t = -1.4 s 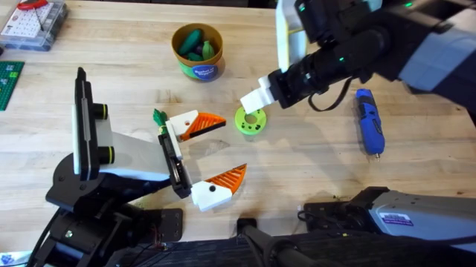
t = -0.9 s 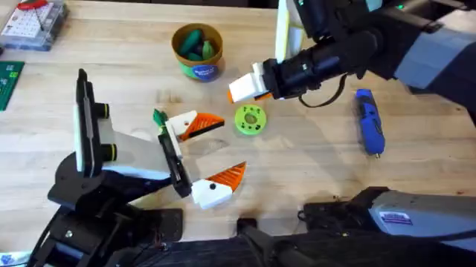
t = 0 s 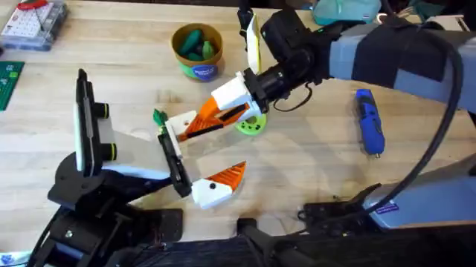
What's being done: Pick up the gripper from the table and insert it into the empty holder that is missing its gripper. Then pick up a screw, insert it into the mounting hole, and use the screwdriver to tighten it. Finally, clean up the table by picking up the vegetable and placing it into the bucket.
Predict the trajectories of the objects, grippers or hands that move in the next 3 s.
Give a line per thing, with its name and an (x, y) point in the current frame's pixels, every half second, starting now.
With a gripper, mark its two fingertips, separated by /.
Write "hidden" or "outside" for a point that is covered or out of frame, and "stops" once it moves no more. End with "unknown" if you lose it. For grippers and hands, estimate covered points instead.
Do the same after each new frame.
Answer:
left gripper: (224, 124)/(246, 161) (224, 125)/(245, 160) (219, 118)/(242, 154) (217, 117)/(242, 151) (217, 116)/(242, 151) (220, 119)/(244, 155) (222, 121)/(245, 157)
right gripper: (199, 121)/(213, 125) (199, 125)/(206, 127) (187, 124)/(193, 126) (185, 123)/(192, 126) (185, 122)/(192, 125) (191, 115)/(198, 120) (194, 111)/(202, 117)

